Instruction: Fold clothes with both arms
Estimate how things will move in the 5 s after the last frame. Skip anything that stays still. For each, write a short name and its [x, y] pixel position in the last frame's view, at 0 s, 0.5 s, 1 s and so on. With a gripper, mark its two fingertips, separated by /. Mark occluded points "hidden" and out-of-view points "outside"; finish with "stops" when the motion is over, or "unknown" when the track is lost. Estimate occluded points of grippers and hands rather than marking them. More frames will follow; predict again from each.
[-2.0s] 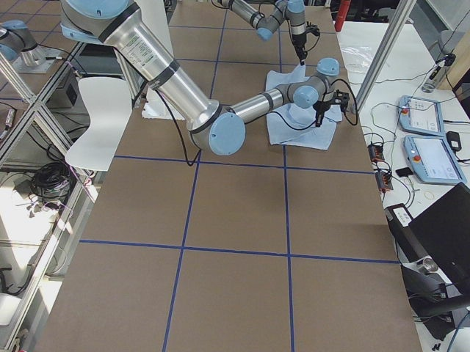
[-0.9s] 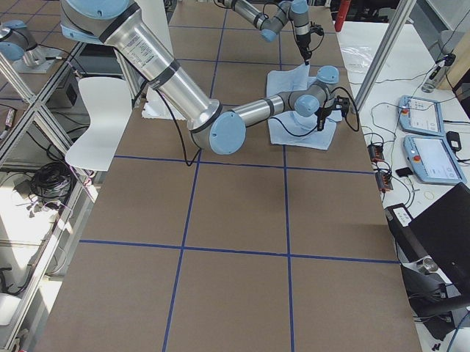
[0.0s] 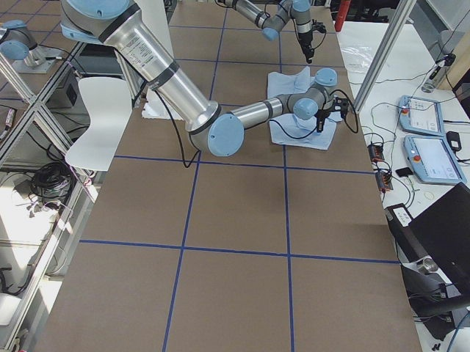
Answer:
light blue shirt: [303, 109] [303, 110] [303, 110] [303, 110] [303, 110] [303, 110] [301, 112] [290, 119] [261, 130] [243, 135] [238, 137]
robot's left gripper: [308, 62]/[310, 64] [306, 58]/[312, 64] [305, 58]/[311, 64] [305, 58]/[311, 64] [305, 58]/[311, 63] [305, 57]/[311, 63] [306, 56]/[312, 62] [304, 54]/[310, 59] [301, 52]/[308, 57] [295, 53]/[302, 57] [284, 63]/[289, 68]
robot's right gripper: [319, 130]/[318, 134] [313, 128]/[313, 142] [293, 129]/[293, 145] [283, 132]/[284, 145] [278, 135]/[278, 147] [276, 138]/[277, 145] [271, 140]/[271, 140] [249, 140]/[249, 140] [207, 135]/[207, 135] [173, 128]/[174, 129] [188, 111]/[192, 126]

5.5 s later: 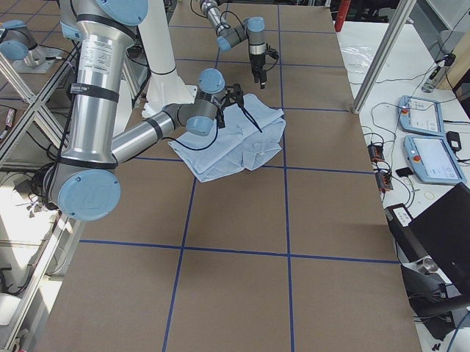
light blue shirt: [231, 138] [231, 138] [231, 138] [235, 135] [244, 128] [253, 121] [264, 117] stops
robot's left gripper: [258, 83]/[263, 89] [245, 93]/[250, 100] [245, 96]/[249, 100] [247, 97]/[247, 97] [257, 86]/[257, 86] [281, 83]/[281, 83] [303, 89]/[303, 89] [311, 88]/[311, 89] [313, 72]/[317, 78] [300, 55]/[303, 61] [288, 47]/[290, 52]
robot's right gripper: [216, 105]/[221, 124] [221, 105]/[225, 124] [221, 105]/[226, 124] [222, 105]/[226, 124] [222, 105]/[226, 125] [223, 106]/[227, 125] [223, 106]/[227, 125] [226, 106]/[231, 125] [235, 106]/[239, 124] [241, 102]/[245, 118] [233, 98]/[238, 110]

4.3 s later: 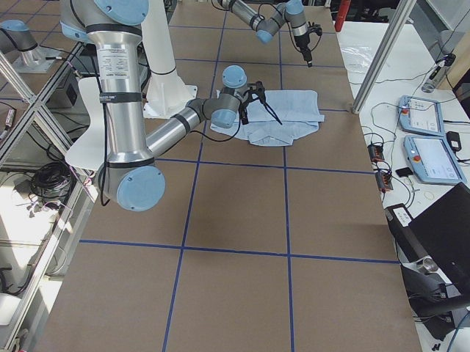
robot's left gripper: [307, 62]/[311, 68] [293, 49]/[295, 55] [286, 46]/[288, 52] [285, 47]/[287, 52] [284, 48]/[287, 53] [284, 49]/[286, 54] [281, 52]/[284, 57] stops
robot's right gripper: [240, 104]/[245, 122] [238, 98]/[243, 113] [229, 102]/[234, 112] [223, 109]/[229, 118] [222, 112]/[227, 121] [224, 117]/[230, 125] [225, 132]/[232, 140] [224, 138]/[231, 147] [239, 119]/[246, 128] [243, 121]/[250, 129] [246, 126]/[253, 133]

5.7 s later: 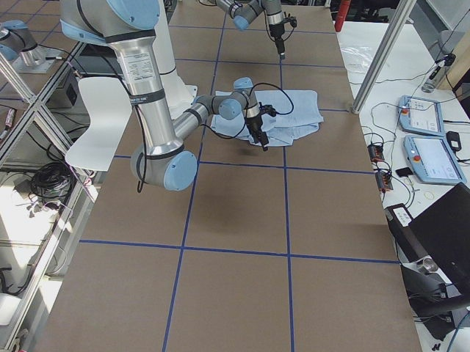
robot's left gripper: [280, 55]/[283, 60] [280, 55]/[283, 60] [280, 55]/[283, 60] [281, 56]/[283, 62] [281, 56]/[283, 62] [281, 57]/[284, 62] [280, 56]/[283, 61] [256, 65]/[259, 69] [224, 80]/[228, 86] [216, 90]/[219, 97] [216, 92]/[218, 98]
robot's right gripper: [257, 143]/[265, 150] [262, 132]/[270, 141] [273, 114]/[282, 123] [274, 117]/[283, 125] [273, 123]/[283, 131] [283, 136]/[293, 144] [290, 138]/[301, 149] [278, 134]/[287, 147] [259, 124]/[264, 140] [248, 115]/[250, 131] [247, 113]/[249, 129]

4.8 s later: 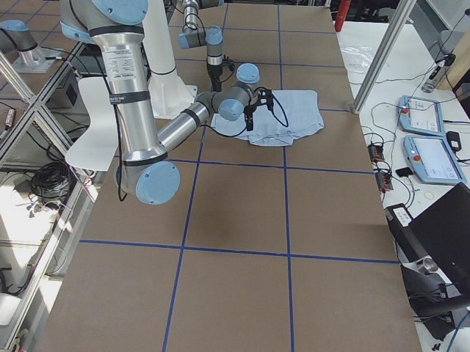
robot's left gripper: [215, 92]/[218, 98] [217, 93]/[219, 97] [218, 93]/[220, 97] [218, 93]/[220, 98] [218, 94]/[220, 98] [222, 96]/[222, 96] [225, 94]/[225, 94] stops
robot's right gripper: [247, 114]/[249, 130] [246, 114]/[249, 130] [246, 115]/[248, 131] [246, 114]/[248, 131] [246, 114]/[248, 131] [246, 113]/[248, 130] [240, 110]/[237, 125] [233, 105]/[225, 117] [230, 107]/[220, 117] [224, 113]/[214, 122] [221, 118]/[211, 126]

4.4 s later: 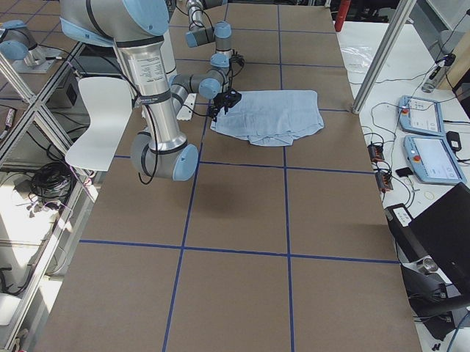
light blue shirt: [267, 117] [267, 117] [267, 117] [267, 117] [267, 117] [267, 117] [267, 116] [267, 115] [252, 109] [246, 107] [242, 107]
robot's left gripper: [226, 93]/[226, 93] [226, 93]/[226, 93] [226, 93]/[226, 93] [226, 93]/[226, 93] [226, 93]/[226, 94] [226, 93]/[226, 94] [228, 92]/[228, 92] [224, 83]/[224, 84] [214, 68]/[214, 68] [203, 59]/[203, 59] [225, 62]/[225, 62]
robot's right gripper: [226, 112]/[215, 121] [221, 117]/[211, 126] [221, 120]/[211, 129] [221, 121]/[211, 129] [218, 124]/[213, 128] [216, 126]/[215, 126] [217, 122]/[217, 122] [216, 111]/[216, 111] [206, 91]/[206, 91] [196, 77]/[196, 77] [217, 79]/[217, 79]

